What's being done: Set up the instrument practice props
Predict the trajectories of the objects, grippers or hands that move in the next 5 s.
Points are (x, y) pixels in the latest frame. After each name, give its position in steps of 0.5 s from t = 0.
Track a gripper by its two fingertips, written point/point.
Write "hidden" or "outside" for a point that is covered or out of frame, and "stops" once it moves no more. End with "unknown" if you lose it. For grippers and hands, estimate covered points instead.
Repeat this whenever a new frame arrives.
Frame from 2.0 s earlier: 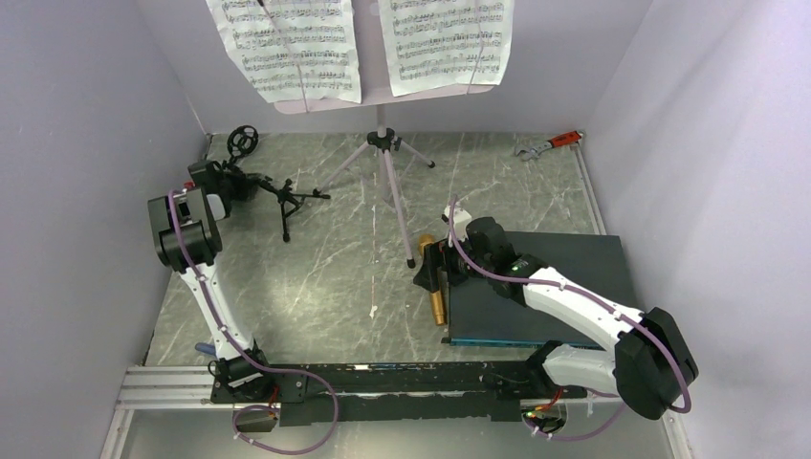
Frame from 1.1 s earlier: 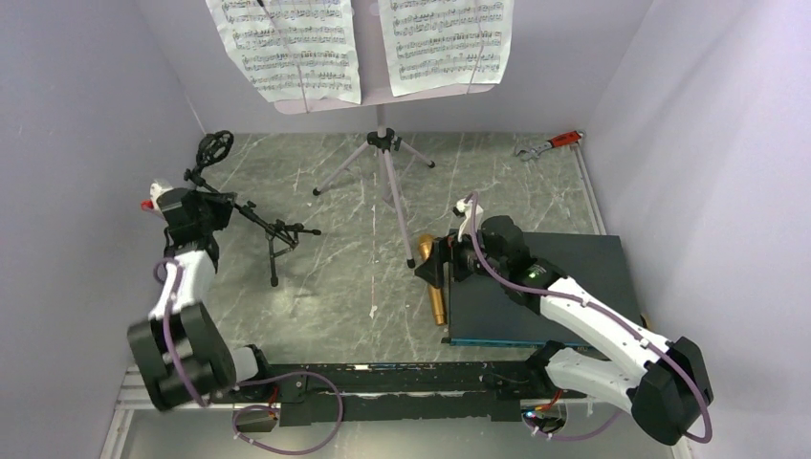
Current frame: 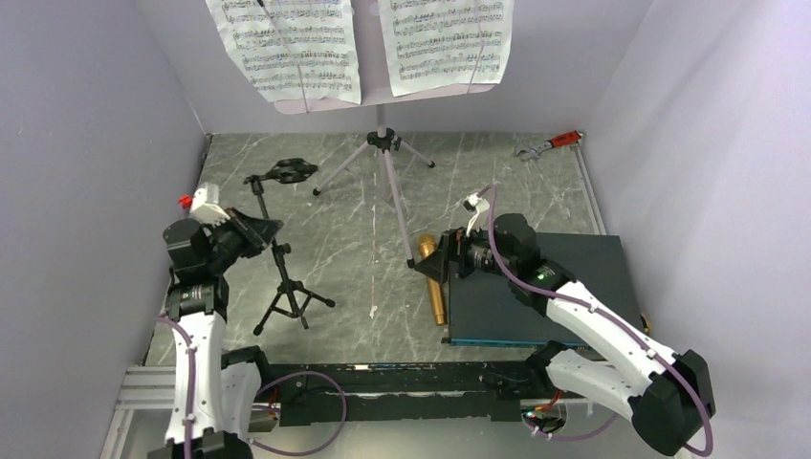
black tripod microphone stand: (280, 240) (322, 239) (360, 237) (361, 236) (354, 244) (345, 255) (345, 266) stops
robot's left gripper: (279, 222)/(280, 222) (353, 227)/(355, 228) (359, 212)/(360, 212) (354, 210)/(356, 211) (349, 228)/(351, 229) (335, 232)/(339, 234) (325, 237)/(354, 248) (318, 248)/(348, 260) (309, 265)/(338, 275) (290, 266)/(322, 273) (285, 256)/(321, 259)

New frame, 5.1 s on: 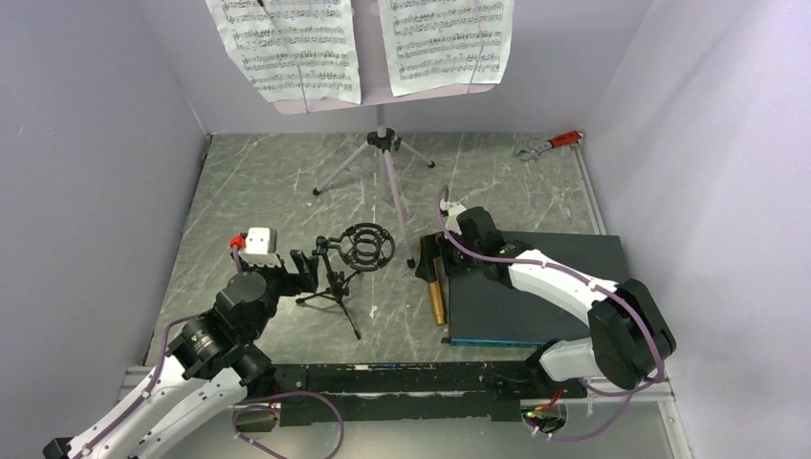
gold microphone: (433, 278) (433, 278) (433, 278) (433, 278) (433, 278) (432, 279) (433, 278) (443, 261) (454, 242) (451, 230) (443, 211)
robot's left gripper: (279, 255)/(316, 256) (272, 255)/(309, 252) (259, 257)/(285, 239) (237, 221)/(253, 200) (223, 213)/(251, 197) (223, 221)/(251, 204) (223, 223)/(251, 206) (223, 223)/(251, 206) (225, 225)/(253, 208) (228, 226)/(256, 209) (232, 225)/(259, 209)
robot's right gripper: (417, 273)/(445, 263) (415, 272)/(443, 262) (415, 270)/(442, 260) (417, 267)/(445, 258) (421, 267)/(441, 260) (422, 270)/(435, 265) (424, 267)/(437, 262) (432, 246)/(446, 242) (445, 233)/(458, 228) (439, 231)/(452, 224) (437, 206)/(448, 195)

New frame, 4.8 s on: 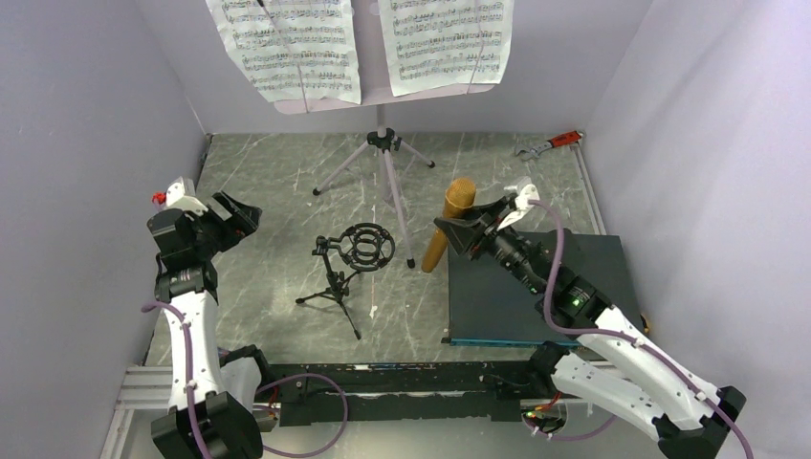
gold microphone: (447, 222) (434, 187) (411, 188) (401, 190) (395, 192) (390, 195) (384, 197) (375, 206) (370, 215) (366, 226) (366, 235)
robot's right gripper: (437, 217)/(448, 208) (422, 186)/(431, 171) (398, 188)/(403, 172) (387, 189)/(392, 173) (382, 188)/(387, 173) (380, 189)/(386, 174) (373, 195)/(379, 179) (360, 210)/(365, 194) (354, 218)/(359, 201) (353, 232)/(358, 217) (352, 237)/(358, 218)

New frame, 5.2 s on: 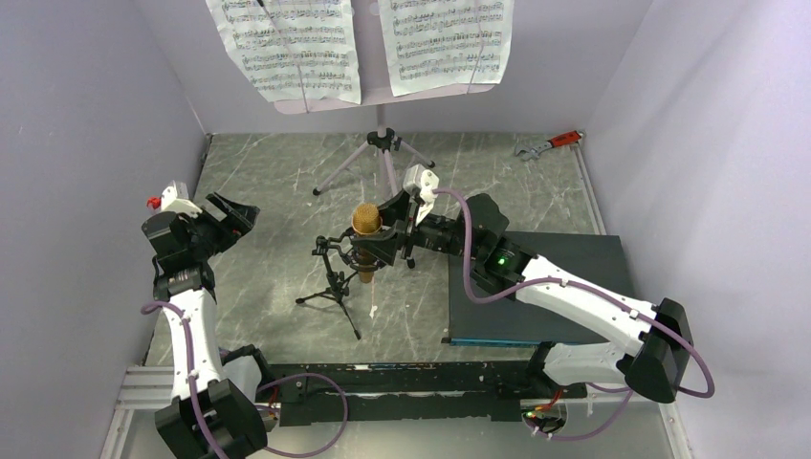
robot's left gripper: (233, 226)/(256, 209) (232, 225)/(255, 207) (232, 225)/(255, 207) (232, 225)/(255, 207) (232, 225)/(255, 207) (234, 226)/(257, 209) (236, 227)/(259, 211) (243, 241)/(274, 227) (245, 247)/(278, 239) (254, 232)/(289, 230) (261, 237)/(295, 238)
robot's right gripper: (351, 240)/(359, 218) (348, 247)/(363, 208) (339, 233)/(356, 197) (351, 183)/(372, 159) (405, 172)/(424, 170) (457, 188)/(482, 194) (490, 206)/(519, 217) (508, 218)/(538, 234) (528, 236)/(562, 251) (530, 229)/(565, 242) (520, 227)/(556, 234)

